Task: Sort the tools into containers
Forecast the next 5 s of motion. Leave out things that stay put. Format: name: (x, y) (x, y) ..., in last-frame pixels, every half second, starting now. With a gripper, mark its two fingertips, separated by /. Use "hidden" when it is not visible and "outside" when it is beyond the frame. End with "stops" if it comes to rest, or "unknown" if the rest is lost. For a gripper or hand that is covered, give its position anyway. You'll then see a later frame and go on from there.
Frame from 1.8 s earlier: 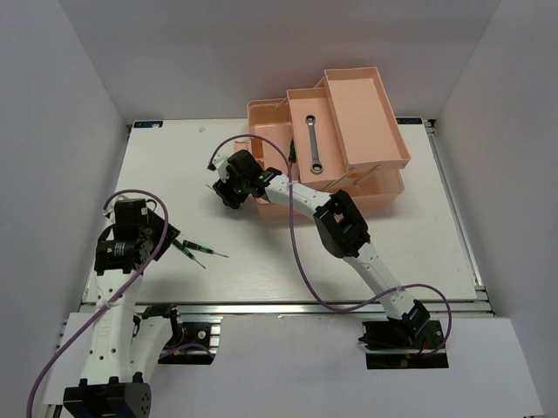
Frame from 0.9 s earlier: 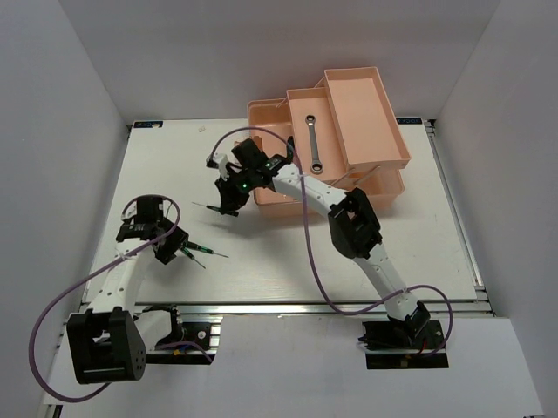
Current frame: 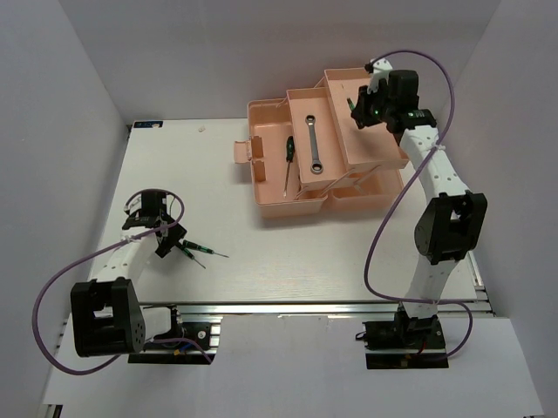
small green-black screwdriver: (350, 103) (345, 121) (341, 127) stops
small green-black screwdriver: (189, 253) (189, 253) (188, 250) (185, 228) (284, 148) (347, 117) (367, 129) (383, 137) (388, 138) stops
robot's left gripper: (168, 249)/(180, 237) (168, 248)/(179, 238) (173, 240)/(175, 237) (164, 217)/(167, 214) (276, 129)/(279, 127) (341, 81)/(343, 80) (347, 103)/(360, 94) (282, 86)/(286, 84) (158, 207)/(177, 192) (148, 236)/(167, 218) (145, 242)/(164, 224)
robot's right gripper: (352, 114)/(355, 113) (352, 127)/(369, 121) (350, 134)/(367, 126) (337, 145)/(350, 131) (350, 135)/(350, 135) (383, 136)/(383, 136) (378, 142)/(384, 139) (293, 173)/(293, 172) (219, 246)/(225, 227) (192, 247)/(204, 228) (198, 244)/(199, 242)

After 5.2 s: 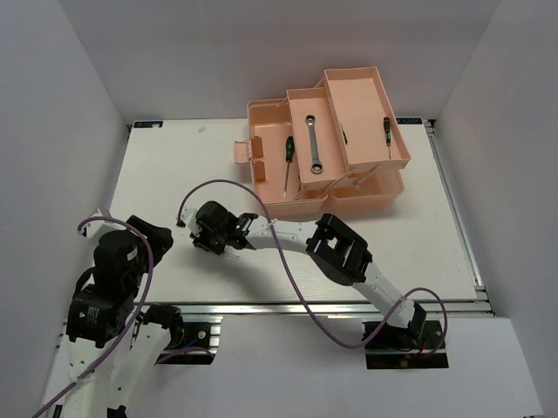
pink cantilever toolbox: (326, 145) (326, 145) (326, 145) (326, 145) (326, 145) (326, 145) (326, 145) (326, 146) (319, 147) (312, 148) (310, 148)
small green-black screwdriver: (341, 127) (341, 127) (341, 127) (341, 127) (341, 127) (341, 126) (341, 127) (340, 128) (329, 125) (316, 129) (329, 129)
small green-black screwdriver: (388, 138) (388, 138) (388, 138) (388, 138) (388, 138) (388, 137) (389, 138) (388, 139) (379, 137) (358, 140) (358, 139)
small green-black screwdriver: (217, 250) (247, 170) (339, 101) (374, 127) (381, 127) (381, 126) (381, 127) (381, 129) (368, 128) (340, 129) (337, 134)
silver ratchet wrench: (314, 145) (314, 145) (314, 145) (314, 145) (314, 145) (313, 144) (314, 145) (313, 146) (306, 146) (297, 149) (297, 149)
large green-black screwdriver: (289, 165) (289, 165) (289, 165) (289, 165) (289, 165) (289, 165) (289, 166) (288, 168) (284, 172) (277, 174) (272, 171)
robot's left gripper: (150, 246)/(167, 228) (184, 237)/(186, 234) (217, 223)/(226, 214) (224, 187)/(234, 181) (225, 187)/(235, 182) (226, 190)/(236, 184) (223, 192)/(233, 186) (229, 173)/(239, 168) (241, 149)/(250, 144) (243, 149)/(252, 144) (245, 155)/(254, 150)
robot's right gripper: (208, 245)/(208, 245) (237, 165)/(238, 164) (363, 77)/(366, 77) (358, 114)/(373, 103) (369, 186)/(370, 170) (372, 216)/(372, 192) (374, 210)/(374, 196) (377, 205)/(377, 205) (371, 196)/(371, 195) (371, 200)/(371, 199) (366, 202)/(362, 186)

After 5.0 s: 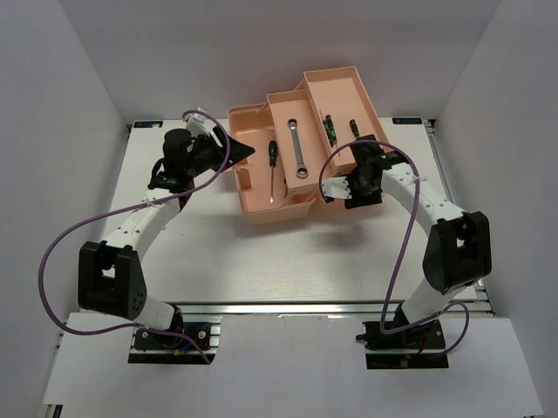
pink cantilever toolbox: (310, 148) (310, 147) (310, 147) (310, 148) (310, 147) (311, 146) (305, 144) (289, 150) (286, 154) (304, 158) (305, 160)
small green-black screwdriver: (326, 129) (352, 125) (354, 125) (354, 126) (355, 125) (345, 125) (315, 128) (291, 139) (269, 150) (278, 158) (283, 156)
small green-black screwdriver: (357, 139) (365, 139) (366, 139) (367, 140) (367, 139) (358, 138) (330, 142) (313, 150) hidden hidden (299, 172)
small green-black screwdriver: (333, 134) (372, 138) (372, 138) (373, 140) (373, 139) (364, 138) (335, 141) (318, 149) hidden hidden (313, 171)
silver ratchet wrench: (297, 149) (297, 149) (297, 149) (297, 149) (297, 149) (293, 150) (278, 155) (263, 165) hidden hidden hidden
robot's left gripper: (245, 154)/(254, 149) (245, 155)/(254, 150) (244, 160)/(253, 155) (238, 166)/(248, 161) (233, 169)/(243, 164) (242, 164)/(252, 159) (232, 171)/(244, 165) (218, 195)/(222, 193) (225, 189)/(228, 188) (256, 175)/(258, 174) (264, 168)/(266, 166)
robot's right gripper: (368, 201)/(364, 186) (359, 206)/(359, 192) (417, 140)/(432, 141) (386, 154)/(398, 158) (373, 166)/(378, 167) (381, 154)/(382, 154) (369, 125)/(370, 124) (315, 124)/(316, 123) (305, 130)/(306, 129) (291, 162)/(292, 161) (245, 217)/(253, 190)

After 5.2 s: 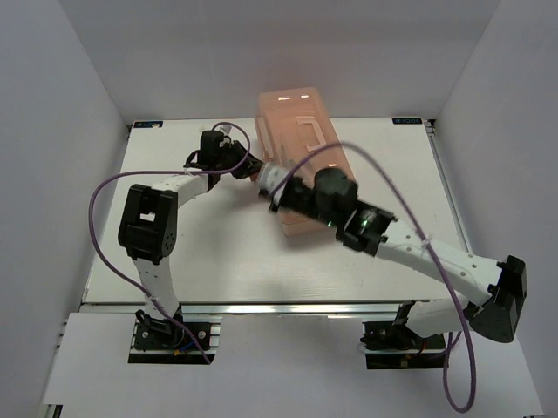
small green-black screwdriver: (313, 171) (315, 172) (315, 172) (315, 172) (315, 172) (315, 172) (315, 172) (318, 172) (327, 171) (336, 169) (336, 168)
robot's left gripper: (262, 167)/(263, 165) (224, 149)/(224, 149) (230, 203)/(230, 203) (261, 182)/(261, 182) (263, 170)/(263, 170) (264, 172)/(264, 172) (269, 172)/(269, 172) (272, 176)/(272, 176) (272, 176)/(272, 176) (269, 177)/(269, 177) (263, 174)/(263, 174)
robot's right gripper: (255, 180)/(255, 180) (290, 139)/(291, 138) (309, 131)/(310, 131) (342, 119)/(345, 119) (337, 144)/(343, 142) (337, 147)/(344, 145) (338, 149)/(345, 147) (339, 149)/(346, 146) (339, 151)/(347, 148) (339, 153)/(346, 150) (338, 156)/(345, 152)

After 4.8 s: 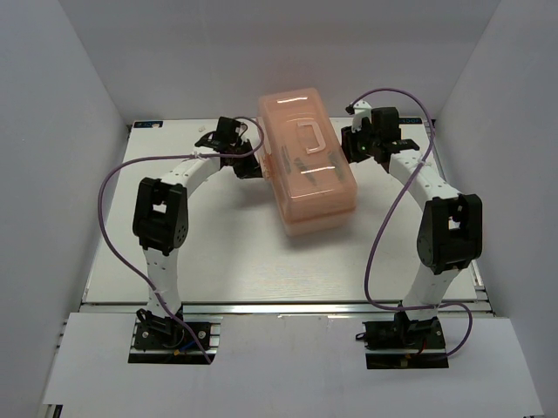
pink cantilever toolbox: (308, 161) (307, 161) (307, 161) (307, 161) (305, 162) (305, 162) (298, 163) (298, 163) (301, 163) (313, 161) (332, 162)
small green-black screwdriver: (286, 158) (285, 158) (285, 158) (285, 158) (283, 158) (282, 158) (276, 159) (276, 159) (280, 158) (291, 157) (316, 157)
small green-black screwdriver: (306, 172) (309, 172) (307, 172) (306, 172) (304, 172) (303, 173) (295, 175) (295, 175) (296, 174) (310, 173) (337, 171)
small green-black screwdriver: (336, 168) (336, 169) (336, 169) (335, 169) (333, 170) (332, 170) (324, 172) (324, 172) (327, 172) (340, 171) (361, 169)
robot's left gripper: (265, 175)/(265, 175) (263, 173)/(263, 173) (262, 172)/(262, 172) (262, 171)/(262, 171) (268, 157)/(268, 157) (264, 145)/(264, 145) (240, 172)/(240, 172) (255, 167)/(255, 167) (261, 168)/(261, 168) (273, 167)/(273, 167) (295, 176)/(295, 176)
robot's right gripper: (338, 155)/(346, 152) (337, 156)/(345, 153) (337, 157)/(345, 154) (337, 157)/(345, 154) (336, 159)/(343, 155) (335, 159)/(343, 156) (330, 163)/(337, 160) (330, 165)/(337, 161) (333, 164)/(343, 160) (355, 155)/(371, 150) (372, 143)/(389, 138)

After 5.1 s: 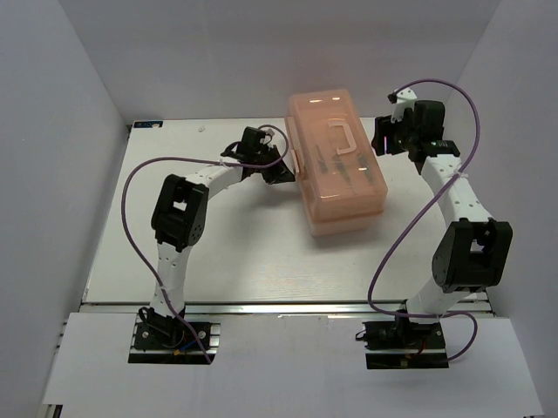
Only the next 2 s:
pink cantilever toolbox: (336, 162) (338, 162) (355, 159) (365, 156) (365, 156)
small green-black screwdriver: (321, 158) (332, 154) (346, 154) hidden hidden
small green-black screwdriver: (343, 171) (363, 171) (381, 165) hidden hidden
small green-black screwdriver: (365, 168) (369, 169) (387, 162) hidden hidden
robot's left gripper: (296, 179)/(296, 179) (299, 182)/(299, 182) (323, 185)/(323, 185) (340, 189)/(340, 189) (275, 155)/(287, 152)
robot's right gripper: (372, 143)/(390, 138) (375, 142)/(399, 135) (395, 149)/(418, 137) (355, 181)/(355, 180) (346, 188)/(356, 169)

